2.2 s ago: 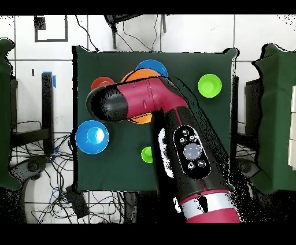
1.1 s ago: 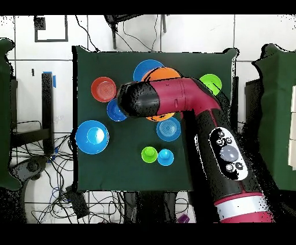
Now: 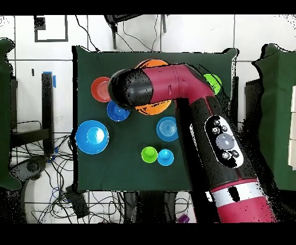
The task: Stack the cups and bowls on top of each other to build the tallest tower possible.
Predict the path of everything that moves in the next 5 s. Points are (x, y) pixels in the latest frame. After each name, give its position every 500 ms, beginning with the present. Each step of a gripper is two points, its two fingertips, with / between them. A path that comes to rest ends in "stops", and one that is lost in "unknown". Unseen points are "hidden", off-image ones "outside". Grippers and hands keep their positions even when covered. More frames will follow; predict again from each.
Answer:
large orange bowl: (153, 87) (151, 81) (153, 78) (154, 80) (155, 79) (156, 76) (152, 77) (150, 78) stops
gripper: (131, 83)/(131, 83) (129, 76)/(129, 76) (131, 74)/(131, 74) (133, 76)/(133, 76) (136, 77)/(136, 77) (137, 79)/(137, 79) (130, 80)/(139, 78) (126, 82)/(135, 80) (122, 82)/(131, 80) (122, 82)/(132, 80) (124, 82)/(135, 80)

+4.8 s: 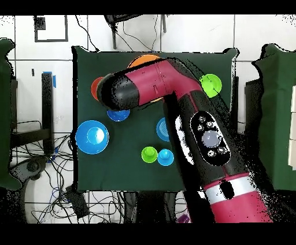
gripper: (124, 81)/(135, 79) (121, 81)/(133, 80) (120, 88)/(131, 86) (116, 98)/(127, 96) (117, 106)/(127, 103) (117, 113)/(126, 110) (110, 118)/(119, 116) (103, 121)/(111, 118) (98, 127)/(107, 125) (99, 130)/(107, 127) (101, 129)/(109, 127)

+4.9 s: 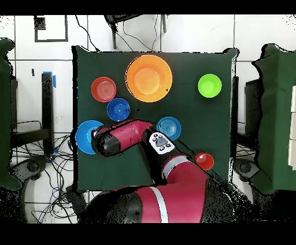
large light blue bowl: (92, 137) (93, 136) (98, 130) (95, 127) (95, 127) (95, 126) (96, 126) (99, 125) (103, 120) (110, 114) (125, 111)
gripper: (100, 130)/(108, 127) (104, 128)/(112, 126) (105, 125)/(113, 123) (106, 123)/(111, 122) (106, 123)/(111, 122) (107, 122)/(111, 121) (109, 119)/(109, 119) (112, 119)/(112, 119) (121, 115)/(121, 115) (129, 109)/(129, 109) (146, 106)/(146, 106)

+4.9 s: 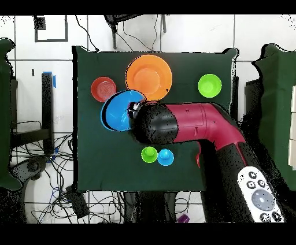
large light blue bowl: (124, 110) (135, 111) (135, 116) (119, 117) (108, 120) (111, 118) (119, 113) (130, 106) (137, 100) (138, 97) (138, 93)
gripper: (146, 106)/(146, 106) (154, 106)/(154, 106) (152, 108)/(152, 108) (133, 109)/(133, 109) (120, 109)/(120, 109) (120, 108)/(120, 108) (128, 99)/(128, 99) (138, 92)/(138, 92) (144, 85)/(144, 85) (146, 83)/(146, 83) (144, 78)/(144, 78)

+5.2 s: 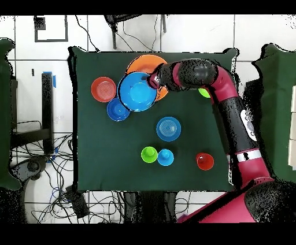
large light blue bowl: (138, 92) (140, 90) (141, 89) (144, 83) (150, 78) (155, 75) (151, 79) stops
gripper: (144, 77)/(144, 77) (145, 75)/(145, 75) (145, 74)/(145, 74) (148, 68)/(148, 68) (155, 63)/(155, 63) (161, 59)/(161, 59) (159, 62)/(164, 55) (159, 63)/(164, 56) (158, 66)/(163, 59) (155, 74)/(161, 65) (139, 84)/(148, 77)

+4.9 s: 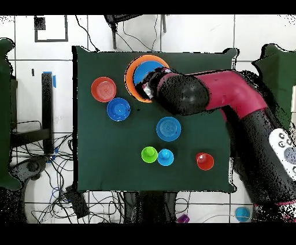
gripper: (143, 81)/(152, 74) (118, 96)/(129, 92) (114, 104)/(126, 102) (125, 103)/(136, 102) (125, 102)/(136, 102) (125, 104)/(135, 103) (125, 104)/(136, 104) (126, 104)/(137, 104) (147, 102)/(157, 103) (172, 95)/(182, 95) (170, 86)/(179, 83)

